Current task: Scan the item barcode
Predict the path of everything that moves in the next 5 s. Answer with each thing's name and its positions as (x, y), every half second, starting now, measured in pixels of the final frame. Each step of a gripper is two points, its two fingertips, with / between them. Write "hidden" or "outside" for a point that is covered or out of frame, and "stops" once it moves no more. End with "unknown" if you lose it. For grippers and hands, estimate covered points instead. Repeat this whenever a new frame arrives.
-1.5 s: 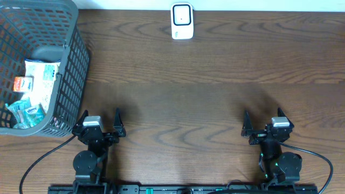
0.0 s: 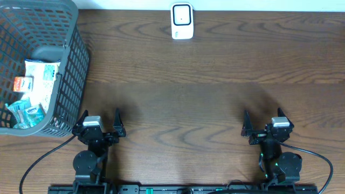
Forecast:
robot's left gripper: (89, 111)/(117, 110) (89, 111)/(117, 110) (89, 111)/(117, 110) (89, 111)/(117, 110) (89, 111)/(117, 110) (92, 111)/(119, 110) (106, 112)/(127, 110) (107, 103)/(119, 105) (93, 90)/(114, 96) (91, 44)/(120, 38) outside/(34, 13)

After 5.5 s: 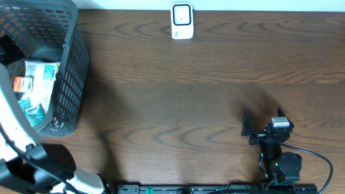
small orange tissue pack: (23, 84) (23, 84) (23, 84) (23, 84) (28, 86) (38, 93) (51, 104) (54, 106) stops
robot's left gripper: outside/(10, 55) (4, 83)/(27, 65) (18, 83)/(31, 72) (21, 83)/(31, 73) (29, 83)/(30, 83) (6, 71)/(7, 70) (3, 43)/(15, 30) (18, 83)/(39, 62) (18, 99)/(41, 79) (37, 111)/(60, 98) (45, 106)/(57, 99)

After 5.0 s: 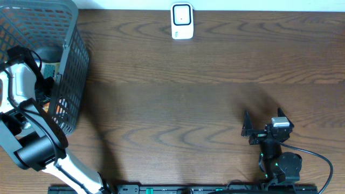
small orange tissue pack: (54, 106) (61, 108) (63, 108) (36, 69) (48, 39) (147, 36) (165, 49) (182, 63) (193, 71) stops
robot's left gripper: (45, 106)/(57, 99) (51, 106)/(57, 102) (54, 105)/(55, 104) (15, 71)/(16, 70) (27, 23)/(28, 22) (150, 29)/(151, 29) (185, 63)/(195, 61) (179, 76)/(193, 73) (157, 96)/(184, 92) (158, 105)/(186, 102) (134, 93)/(162, 87)

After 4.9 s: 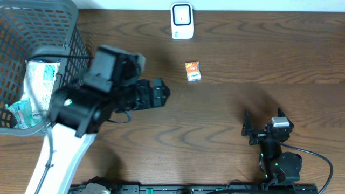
robot's left gripper: (140, 97)/(168, 92) (92, 70)/(125, 67) (32, 64)/(65, 47) outside/(20, 61) (13, 114)/(30, 89) (27, 119)/(42, 99) (34, 122)/(49, 104) (37, 119)/(45, 109) (44, 117)/(44, 116) (24, 85)/(24, 85) (8, 90)/(21, 72)

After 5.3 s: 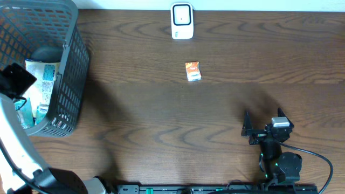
robot's left gripper: (11, 97)/(28, 79) (15, 111)/(33, 96) (20, 117)/(43, 104) (14, 111)/(39, 97) (20, 94)/(45, 85) (24, 86)/(51, 82) (22, 83)/(50, 80) (25, 86)/(53, 83) (31, 87)/(59, 86) (30, 82)/(58, 84) (36, 84)/(62, 88)

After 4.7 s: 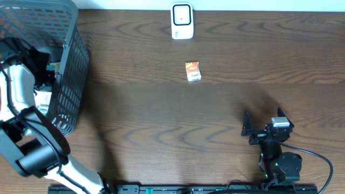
white and blue snack bag: (41, 86) (41, 86) (41, 86) (39, 84) (24, 54) (77, 29) (153, 35) (167, 56) (175, 68) stops
robot's left gripper: (32, 84)/(59, 86) (31, 80)/(57, 85) (34, 83)/(54, 87) (38, 82)/(40, 82) (9, 37)/(11, 36) (58, 12)/(60, 11) (161, 33)/(162, 33) (169, 62)/(180, 60) (171, 50)/(183, 50) (111, 23)/(128, 22) outside/(16, 71)

